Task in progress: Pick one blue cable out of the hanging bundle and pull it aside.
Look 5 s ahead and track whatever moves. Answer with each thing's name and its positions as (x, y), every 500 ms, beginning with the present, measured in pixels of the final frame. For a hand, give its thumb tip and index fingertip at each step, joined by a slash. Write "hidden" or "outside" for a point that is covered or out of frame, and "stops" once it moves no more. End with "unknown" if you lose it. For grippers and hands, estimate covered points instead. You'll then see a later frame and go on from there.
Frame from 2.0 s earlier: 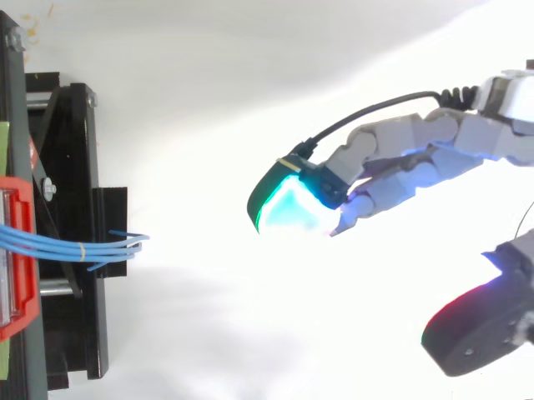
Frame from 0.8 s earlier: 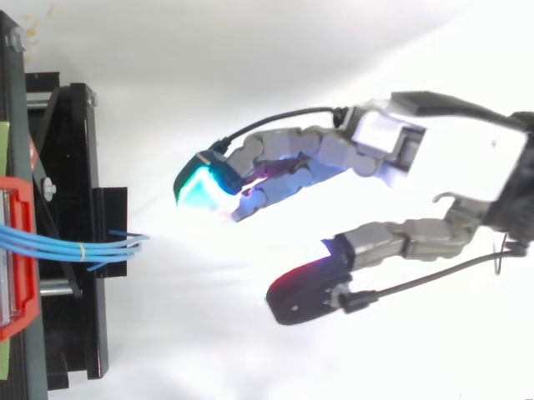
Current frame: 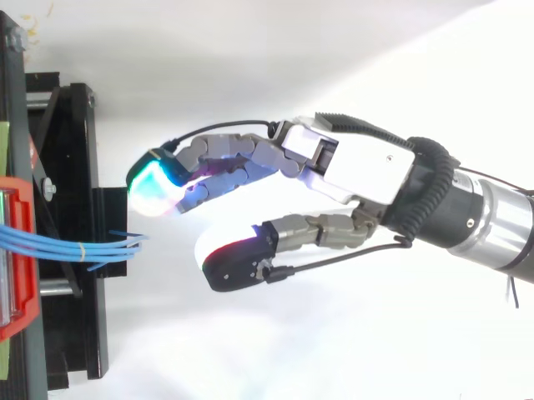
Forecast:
blue cable with yellow tape: (75, 248) (75, 248) (70, 276) (71, 279) (73, 282) (78, 287) (87, 286) (92, 270) (97, 257) (98, 246) (100, 238)
plain blue cable: (72, 251) (72, 251) (68, 277) (68, 280) (68, 283) (72, 288) (79, 286) (82, 271) (85, 261) (85, 251) (85, 244)
plain blue cable: (68, 258) (68, 258) (67, 281) (67, 283) (67, 285) (70, 292) (75, 293) (77, 277) (80, 262) (79, 253) (80, 246)
robot hand with glowing fingertips: (198, 259)/(149, 214) (161, 280)/(107, 236) (149, 344)/(87, 310) (139, 344)/(85, 315) (129, 344)/(83, 320) (131, 353)/(90, 328) (138, 355)/(109, 331) (138, 341)/(120, 321) (154, 352)/(125, 312) (146, 322)/(130, 300) (143, 311)/(137, 289)

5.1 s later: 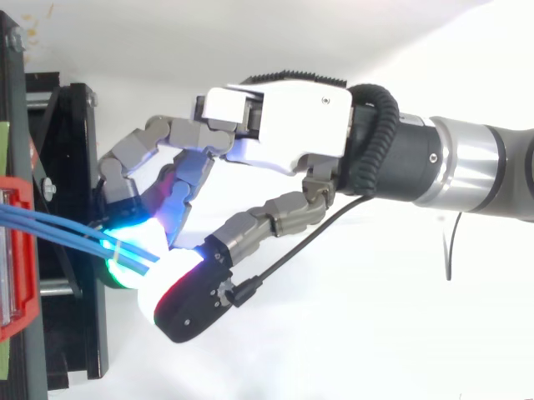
blue cable with yellow tape: (100, 237) (103, 217) (103, 205) (105, 202) (107, 200) (107, 200) (108, 201) (109, 203) (110, 208) (110, 203) (115, 201)
plain blue cable: (85, 242) (92, 226) (85, 215) (89, 215) (93, 215) (92, 214) (91, 214) (91, 214) (93, 220) (91, 219) (81, 219)
plain blue cable: (80, 245) (85, 237) (80, 225) (79, 230) (79, 235) (77, 236) (76, 235) (76, 235) (78, 236) (76, 235) (72, 234)
robot hand with glowing fingertips: (143, 309)/(139, 287) (174, 303)/(139, 261) (141, 241)/(145, 247) (156, 262)/(143, 247) (171, 284)/(141, 248) (168, 279)/(142, 248) (161, 268)/(144, 247) (160, 263)/(145, 247) (183, 282)/(147, 250) (163, 256)/(150, 247) (154, 227)/(151, 245)

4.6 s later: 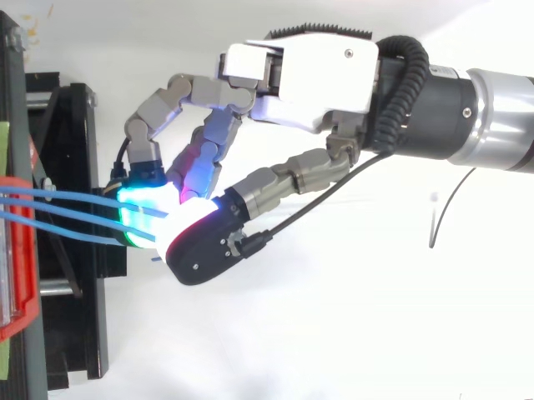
blue cable with yellow tape: (110, 202) (116, 201) (122, 200) (125, 201) (126, 199) (128, 197) (128, 197) (134, 197) (138, 196) (140, 194) (142, 193)
plain blue cable: (90, 218) (79, 219) (68, 220) stops
robot hand with glowing fingertips: (159, 251)/(150, 247) (153, 220)/(151, 245) (148, 190)/(152, 242) (150, 219)/(155, 242) (156, 226)/(151, 241) (161, 236)/(153, 240) (161, 241)/(154, 240) (174, 236)/(171, 237) (182, 231)/(182, 234) (185, 226)/(185, 231) (187, 222)/(189, 227)

